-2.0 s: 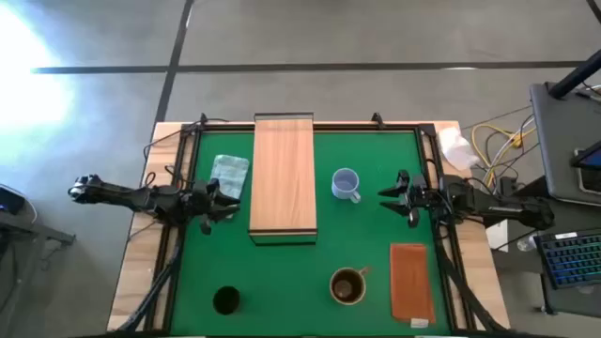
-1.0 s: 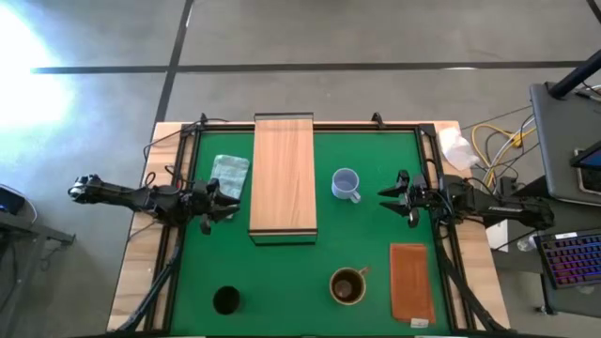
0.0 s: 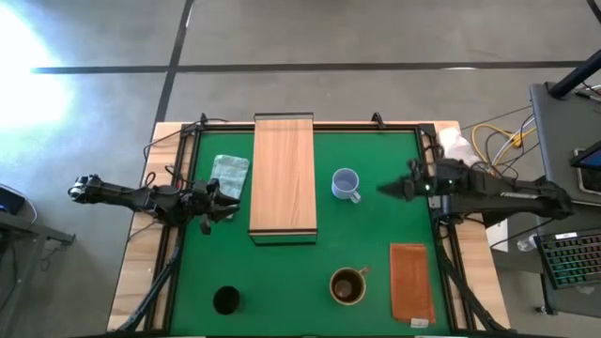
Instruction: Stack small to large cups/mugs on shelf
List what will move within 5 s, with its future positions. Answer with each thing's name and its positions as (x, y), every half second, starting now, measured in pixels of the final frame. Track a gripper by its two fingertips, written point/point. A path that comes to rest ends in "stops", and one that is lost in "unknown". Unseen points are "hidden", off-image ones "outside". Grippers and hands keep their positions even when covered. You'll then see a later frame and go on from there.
light blue mug: (346, 184) (346, 184) (346, 184) (346, 185) (338, 169) (319, 151) (296, 140) (286, 136) (283, 135) (281, 129) (281, 125)
robot's left gripper: (241, 204)/(241, 210) (241, 204)/(241, 210) (241, 204)/(241, 210) (241, 204)/(241, 210) (241, 204)/(241, 210) (241, 204)/(241, 210) (241, 204)/(241, 210) (228, 179)/(226, 183) (193, 126)/(196, 129) (203, 91)/(212, 94) (251, 109)/(251, 109)
robot's right gripper: (375, 188)/(376, 187) (383, 158)/(391, 158) (350, 175)/(357, 172) (351, 180)/(358, 176) (354, 164)/(354, 164) (310, 120)/(310, 120) (291, 120)/(291, 120) (297, 127)/(297, 127) (290, 122)/(290, 122) (291, 118)/(291, 118) (290, 116)/(290, 116)

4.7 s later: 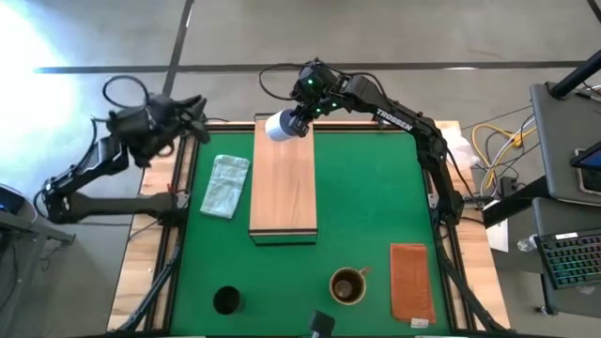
robot's left gripper: (219, 101)/(222, 103) (256, 107)/(256, 107) (268, 116)/(268, 116) (270, 129)/(270, 129) (271, 130)/(271, 130) (270, 131)/(270, 131) (270, 134)/(270, 134) (269, 133)/(269, 133) (267, 128)/(267, 128) (269, 126)/(269, 126) (265, 132)/(265, 132)
robot's right gripper: (290, 115)/(290, 115) (290, 117)/(290, 117) (289, 117)/(289, 117) (284, 116)/(286, 115) (285, 124)/(288, 121) (282, 119)/(285, 116) (281, 116)/(285, 112) (297, 118)/(301, 115) (303, 139)/(303, 139) (300, 141)/(300, 141) (297, 139)/(297, 139)

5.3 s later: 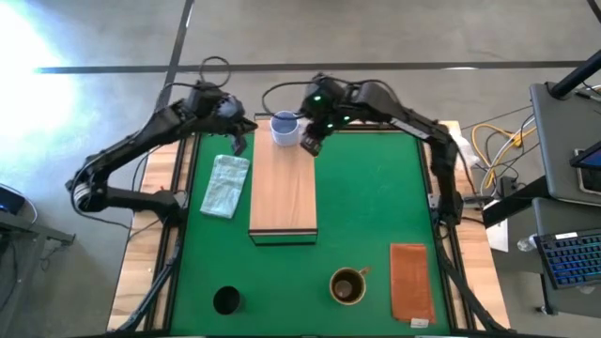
brown mug: (348, 285) (348, 285) (348, 285) (348, 285) (348, 285) (348, 285) (348, 285) (348, 285) (346, 284) (334, 258) (317, 216)
robot's left gripper: (256, 124)/(256, 124) (242, 134)/(243, 134) (243, 145)/(246, 150) (247, 159)/(251, 164) (249, 185)/(251, 192) (246, 201)/(249, 208) (245, 203)/(247, 210) (244, 204)/(247, 211) (241, 204)/(243, 210) (237, 204)/(239, 211) (235, 204)/(238, 210)
robot's right gripper: (304, 135)/(304, 135) (337, 141)/(337, 141) (358, 172)/(363, 166) (377, 203)/(381, 197) (363, 250)/(369, 244) (367, 266)/(375, 261) (368, 287)/(377, 285) (359, 291)/(367, 289) (355, 283)/(359, 281) (354, 280)/(355, 279) (354, 252)/(355, 251)

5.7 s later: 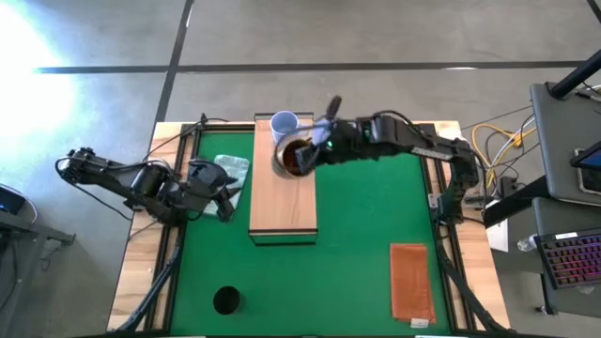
brown mug: (293, 158) (289, 160) (284, 163) (280, 165) (282, 166) (283, 164) (283, 160) (283, 162) stops
robot's left gripper: (239, 180)/(243, 186) (238, 162)/(243, 168) (244, 162)/(248, 166) (255, 164)/(255, 164) (260, 164)/(260, 164) (265, 167)/(265, 167) (267, 168)/(267, 168) (265, 166)/(265, 166) (260, 163)/(260, 163) (265, 182)/(265, 182) (275, 186)/(275, 186)
robot's right gripper: (308, 153)/(309, 153) (284, 158)/(285, 157) (288, 158)/(289, 157) (291, 158)/(292, 158) (292, 159)/(293, 158) (300, 158)/(301, 158) (294, 155)/(299, 153) (291, 160)/(297, 158) (299, 167)/(304, 163) (302, 154)/(307, 151) (309, 139)/(309, 138)

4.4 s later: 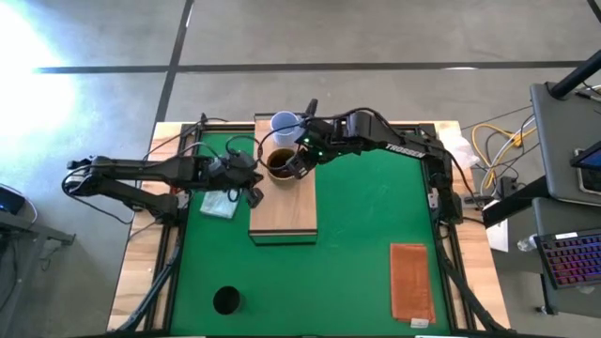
robot's left gripper: (264, 177)/(264, 177) (273, 186)/(273, 186) (276, 186)/(276, 186) (273, 177)/(273, 177) (268, 175)/(268, 175) (258, 170)/(258, 170) stops
robot's right gripper: (300, 159)/(305, 156) (308, 139)/(310, 138) (305, 146)/(305, 146) (302, 153)/(302, 153) (296, 151)/(296, 151) (297, 149)/(297, 149) (305, 143)/(306, 142) (299, 185)/(299, 184) (289, 186)/(289, 186) stops

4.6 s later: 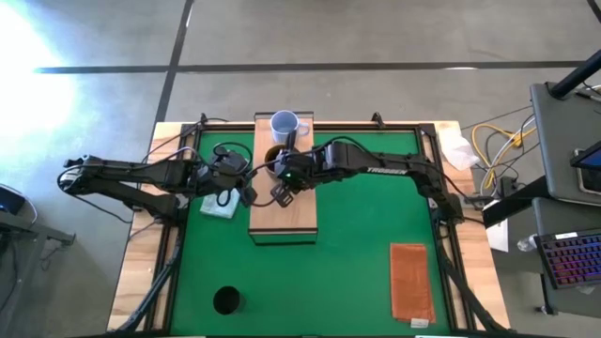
robot's left gripper: (257, 171)/(257, 171) (256, 174)/(256, 174) (253, 194)/(254, 195) (246, 216)/(247, 221) (235, 229)/(234, 234) (221, 237)/(221, 242) (209, 266)/(209, 273) (212, 279)/(212, 287) (220, 278)/(221, 287) (227, 288)/(229, 296) (223, 284)/(226, 292)
robot's right gripper: (287, 181)/(287, 181) (286, 189)/(286, 189) (287, 200)/(288, 200) (291, 212)/(291, 211) (291, 212)/(292, 212) (297, 213)/(298, 212) (302, 225)/(305, 221) (314, 240)/(321, 233) (319, 250)/(326, 242) (327, 253)/(333, 244) (328, 255)/(334, 246)

